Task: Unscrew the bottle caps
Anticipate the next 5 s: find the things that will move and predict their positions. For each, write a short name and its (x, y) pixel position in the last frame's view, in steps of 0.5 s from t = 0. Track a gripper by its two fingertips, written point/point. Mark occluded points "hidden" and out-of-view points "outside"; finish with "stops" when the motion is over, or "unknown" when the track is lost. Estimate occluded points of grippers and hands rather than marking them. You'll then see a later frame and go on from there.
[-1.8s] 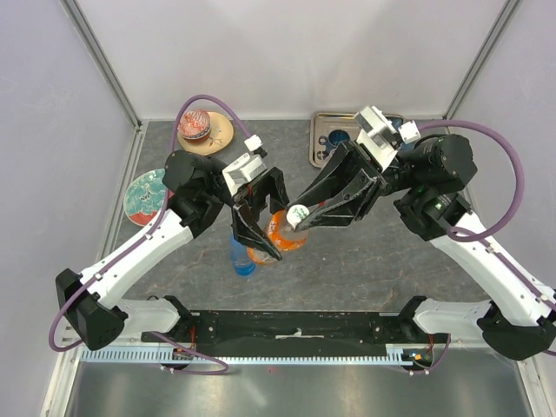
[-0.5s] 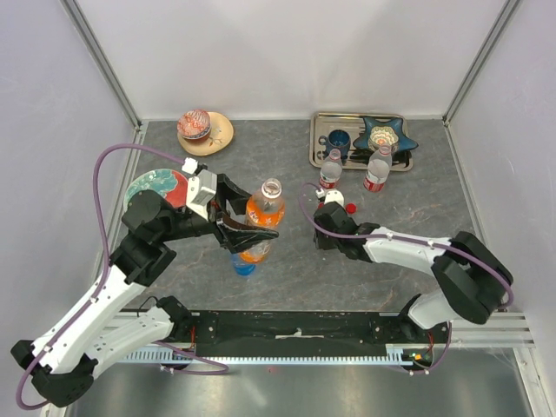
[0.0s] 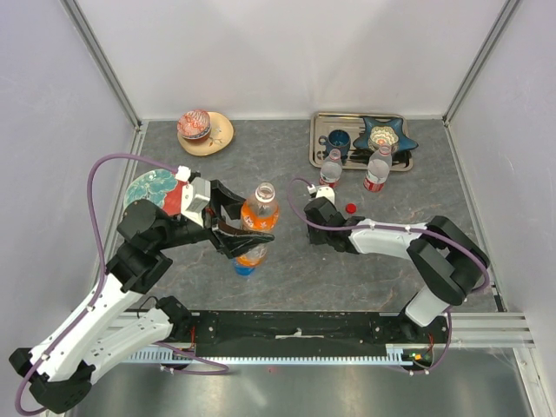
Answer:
orange drink bottle: (257, 225) (257, 225) (265, 218) (282, 205) (292, 203) (293, 206) (296, 197) (299, 164) hidden hidden hidden
robot's left gripper: (270, 210)/(274, 234) (269, 210)/(272, 234) (274, 208)/(278, 230) (300, 182)/(306, 199) (308, 192)/(313, 209) (308, 194)/(313, 213) (295, 178)/(310, 205) (209, 171)/(239, 189) (210, 188)/(240, 204) (216, 189)/(245, 204) (217, 188)/(246, 203)
robot's right gripper: (311, 235)/(318, 234) (308, 235)/(319, 233) (302, 207)/(323, 205) (332, 154)/(357, 146) (297, 177)/(317, 163) (300, 176)/(311, 168) (305, 164)/(317, 158) (299, 137)/(313, 135) (288, 147)/(300, 144) stops

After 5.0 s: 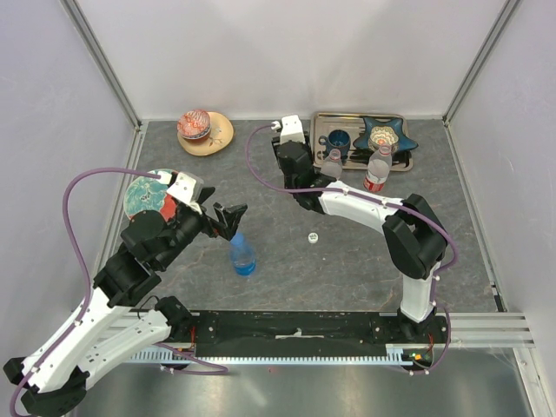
blue water bottle: (242, 255) (242, 255) (242, 255) (242, 255) (242, 255) (244, 256) (253, 255) (285, 231) (292, 217) (272, 213) (268, 214)
robot's left gripper: (217, 188)/(246, 203) (218, 188)/(247, 204) (201, 183)/(233, 191) (158, 187)/(194, 183) (159, 193)/(195, 189) (163, 195)/(198, 191) (169, 192)/(204, 189) (221, 131)/(248, 138) (282, 163)/(284, 183) (288, 188)/(288, 213) (291, 198)/(291, 216)
robot's right gripper: (287, 147)/(302, 144) (284, 143)/(306, 139) (290, 129)/(316, 124) (249, 226)/(270, 209) (225, 242)/(244, 224) (228, 241)/(241, 230) (245, 229)/(254, 222) (294, 194)/(305, 189) (309, 184)/(318, 180) (284, 177)/(292, 172) (277, 176)/(285, 170)

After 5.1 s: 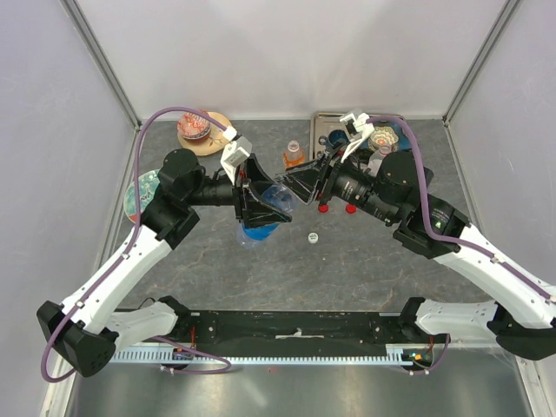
blue water bottle: (268, 215) (272, 203) (273, 195) (272, 192) (271, 193) (271, 195) (276, 207) (282, 226) (277, 246) (283, 228) (282, 203)
blue bottle cap: hidden (295, 169) (292, 159) hidden hidden hidden hidden (302, 198) (299, 224) (304, 202) (301, 170)
robot's left gripper: (292, 198)/(292, 217) (291, 185)/(299, 204) (283, 174)/(301, 190) (277, 172)/(296, 185) (276, 173)/(295, 186) (276, 173)/(295, 187) (286, 179)/(302, 196) (307, 222)/(297, 245) (302, 247)/(284, 265) (307, 230)/(296, 250) (295, 180)/(307, 199)
robot's right gripper: (277, 176)/(286, 170) (299, 147)/(321, 141) (286, 140)/(309, 139) (281, 143)/(301, 142) (280, 145)/(296, 144) (281, 150)/(291, 149) (285, 158)/(295, 155) (279, 209)/(279, 194) (282, 242)/(274, 226) (284, 208)/(286, 173) (314, 134)/(336, 125)

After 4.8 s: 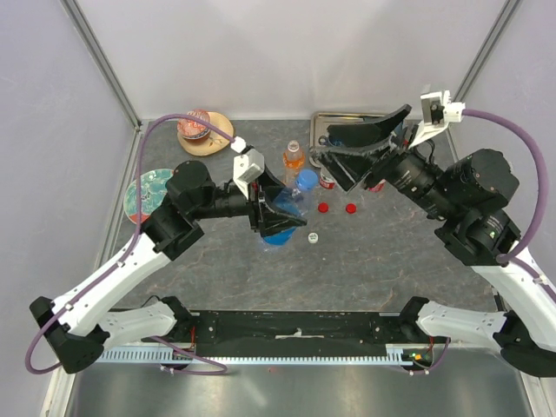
blue water bottle: (288, 211) (275, 190) (272, 190) (272, 190) (283, 216) (288, 247) (279, 251) (273, 247) (267, 239) (243, 222) (233, 221)
blue bottle cap: (307, 180) (291, 154) (285, 155) (285, 155) (283, 178) (285, 208) (295, 220) (309, 214) (323, 184) hidden hidden
robot's left gripper: (304, 199)/(307, 220) (277, 173)/(295, 186) (273, 171)/(292, 184) (274, 172)/(293, 184) (290, 181)/(301, 200) (310, 251)/(296, 268) (300, 247)/(288, 264) (295, 243)/(284, 260) (296, 229)/(290, 248) (252, 200)/(262, 218) (234, 200)/(247, 215)
robot's right gripper: (309, 147)/(327, 126) (303, 141)/(327, 138) (282, 145)/(305, 142) (283, 146)/(291, 145) (274, 158)/(281, 151) (278, 222)/(274, 208) (291, 228)/(287, 213) (298, 232)/(295, 218) (336, 165)/(342, 154) (318, 240)/(326, 237) (289, 245)/(297, 243)

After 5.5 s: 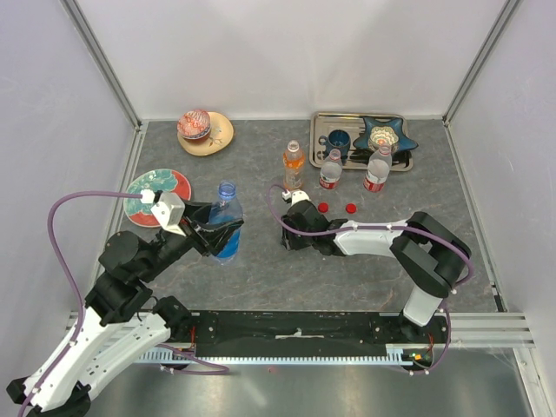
blue water bottle: (226, 222) (226, 222) (242, 218) (261, 219) (267, 221) (270, 214) (266, 182) (258, 179) (254, 174) stops
robot's left gripper: (230, 203)/(243, 217) (229, 203)/(243, 218) (235, 199)/(251, 215) (275, 205)/(286, 221) (277, 204)/(287, 221) (275, 202)/(286, 222) (211, 194)/(237, 214) (187, 212)/(216, 225) (189, 214)/(218, 227) (193, 213)/(222, 225) (194, 212)/(223, 225)
robot's right gripper: (285, 242)/(292, 239) (280, 246)/(296, 240) (295, 167)/(321, 161) (276, 187)/(298, 174) (271, 195)/(286, 186) (272, 196)/(281, 190) (273, 158)/(284, 153) (248, 165)/(259, 160) (242, 156)/(252, 153) (246, 157)/(256, 153) (245, 159)/(262, 154)

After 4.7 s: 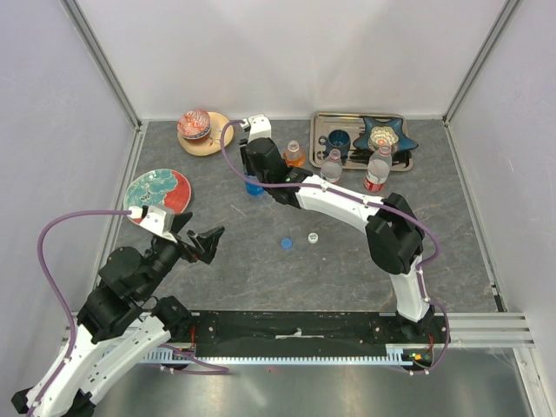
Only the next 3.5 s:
robot's left gripper: (194, 212)/(223, 225) (195, 212)/(224, 224) (195, 212)/(224, 225) (196, 212)/(225, 225) (196, 212)/(225, 225) (197, 212)/(225, 225) (216, 213)/(245, 221) (225, 221)/(253, 222)
robot's right gripper: (247, 156)/(257, 153) (245, 161)/(264, 156) (243, 163)/(266, 157) (241, 164)/(265, 157) (239, 164)/(264, 157) (236, 143)/(267, 134) (330, 174)/(364, 167) (329, 222)/(360, 214)

